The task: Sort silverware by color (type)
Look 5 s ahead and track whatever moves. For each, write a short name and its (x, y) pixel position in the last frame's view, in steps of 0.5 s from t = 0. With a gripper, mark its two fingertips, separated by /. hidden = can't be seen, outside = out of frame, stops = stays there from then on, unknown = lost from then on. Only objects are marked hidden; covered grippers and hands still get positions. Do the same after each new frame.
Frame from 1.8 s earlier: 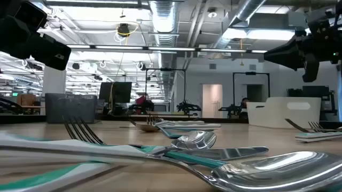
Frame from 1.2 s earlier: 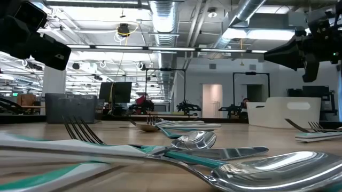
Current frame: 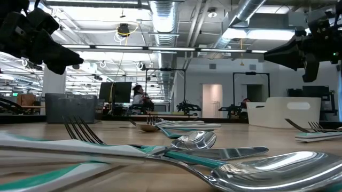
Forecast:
robot's left gripper: (81, 62)/(78, 59) (81, 62)/(78, 58) (83, 60)/(80, 56) (83, 67)/(80, 63) (87, 73)/(86, 72) (87, 74)/(87, 72) (87, 74)/(87, 72) (88, 72)/(88, 70) (90, 65)/(91, 65) (87, 72)/(88, 71) (88, 72)/(89, 71)
robot's right gripper: (264, 59)/(264, 56) (264, 59)/(264, 56) (264, 59)/(264, 56) (264, 58)/(264, 55) (264, 59)/(264, 56) (264, 59)/(264, 56) (267, 49)/(265, 53) (264, 66)/(265, 70) (267, 73)/(268, 76) (321, 102)/(313, 102) outside/(338, 132)

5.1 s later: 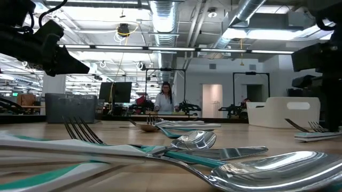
spoon with white and teal handle: (331, 135) (325, 128) (290, 95) (276, 81) (266, 87) (260, 107) (259, 111) stops
robot's left gripper: (88, 72)/(89, 71) (88, 73)/(89, 71) (87, 73)/(88, 71) (87, 76)/(88, 73) (86, 87)/(87, 86) (86, 94)/(87, 93) (105, 75)/(105, 73) (126, 70)/(127, 68) (148, 73)/(153, 73) (159, 96)/(160, 100) (158, 110)/(156, 113)
robot's right gripper: outside/(333, 133) (341, 140)/(332, 138) (259, 74)/(259, 75) (259, 62)/(260, 62) (273, 84)/(278, 83) (252, 74)/(259, 74) (233, 57)/(239, 62) (224, 62)/(232, 66) (242, 46)/(246, 51) (255, 58)/(260, 63) (257, 63)/(261, 67)

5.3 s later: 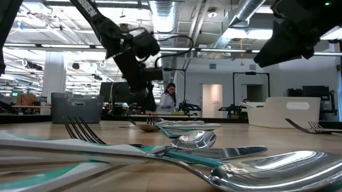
light gray knife: (185, 123) (185, 123) (185, 123) (185, 123) (186, 123) (187, 123) (194, 122) (209, 97) (182, 63) (161, 56) (151, 54)
robot's left gripper: (155, 107)/(154, 110) (144, 70)/(144, 71) (119, 90)/(120, 91) (121, 90)/(122, 90) (122, 89)/(123, 89) (125, 86)/(126, 86) (124, 87)/(126, 87) (128, 83)/(129, 83) (138, 69)/(141, 68) (151, 43)/(152, 35) (159, 36)/(159, 33)
robot's right gripper: (252, 61)/(257, 65) (209, 66)/(213, 69) (192, 95)/(196, 96) (195, 119)/(198, 118) (196, 115)/(198, 114) (198, 123)/(199, 122) (207, 128)/(208, 128) (222, 97)/(222, 98) (181, 63)/(182, 65) (155, 53)/(157, 55) (155, 46)/(157, 49)

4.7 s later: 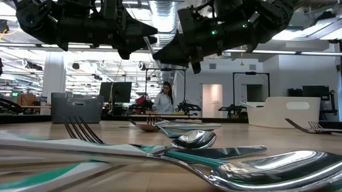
gray plastic bin: (77, 108) (77, 108) (77, 108) (77, 108) (77, 108) (77, 108) (77, 108) (56, 106) (59, 103) (63, 106) (64, 107)
light gray knife: (154, 55) (149, 52) (110, 60) (85, 81) (84, 98) (83, 109) (82, 111) (63, 104) (67, 103) (69, 105) (69, 106)
robot's left gripper: (157, 40)/(157, 32) (158, 36)/(158, 35) (106, 64)/(107, 63) (86, 88)/(88, 87) (90, 85)/(96, 81) (94, 85)/(96, 84) (100, 96)/(101, 97) (76, 106)/(77, 106) (81, 95)/(81, 95) (84, 94)/(83, 93) (87, 89)/(92, 89)
robot's right gripper: (154, 55)/(155, 58) (156, 45)/(158, 48) (156, 45)/(160, 50) (159, 55)/(163, 60) (167, 72)/(171, 77) (166, 72)/(170, 76) (165, 69)/(169, 73) (165, 67)/(169, 72) (163, 62)/(166, 67) (161, 56)/(165, 62) (160, 55)/(164, 61)

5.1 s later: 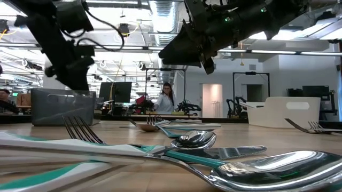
light gray knife: (69, 106) (69, 106) (70, 104) (65, 103) (59, 105) (58, 110) stops
robot's left gripper: (83, 96)/(88, 96) (77, 110)/(82, 112) (83, 112)/(84, 112) (83, 90)/(84, 90) (72, 96)/(74, 96) (71, 97)/(74, 97) (78, 90)/(90, 89) (108, 80)/(112, 76) (75, 104)/(81, 108) (71, 95)/(78, 100) (66, 92)/(74, 98)
robot's right gripper: (160, 55)/(164, 61) (161, 56)/(165, 62) (162, 57)/(166, 63) (163, 59)/(167, 65) (165, 59)/(168, 66) (165, 61)/(169, 67) (165, 61)/(169, 67) (165, 63)/(169, 69) (165, 63)/(169, 69) (169, 70)/(173, 76) (186, 70)/(189, 74)

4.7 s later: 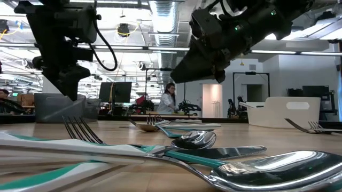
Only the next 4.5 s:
robot's left gripper: (66, 94)/(74, 99) (65, 88)/(72, 94) (85, 72)/(92, 72) (105, 59)/(112, 56) (119, 85)/(126, 85) (118, 38)/(124, 32) (105, 64)/(114, 62) (119, 67)/(126, 65) (129, 64)/(135, 65) (126, 74)/(133, 75)
robot's right gripper: (173, 77)/(177, 81) (206, 71)/(209, 73) (224, 70)/(228, 71) (210, 60)/(214, 63) (220, 99)/(223, 100) (176, 79)/(179, 80) (235, 72)/(239, 72) (208, 101)/(212, 101) (170, 73)/(174, 74) (191, 96)/(194, 95)

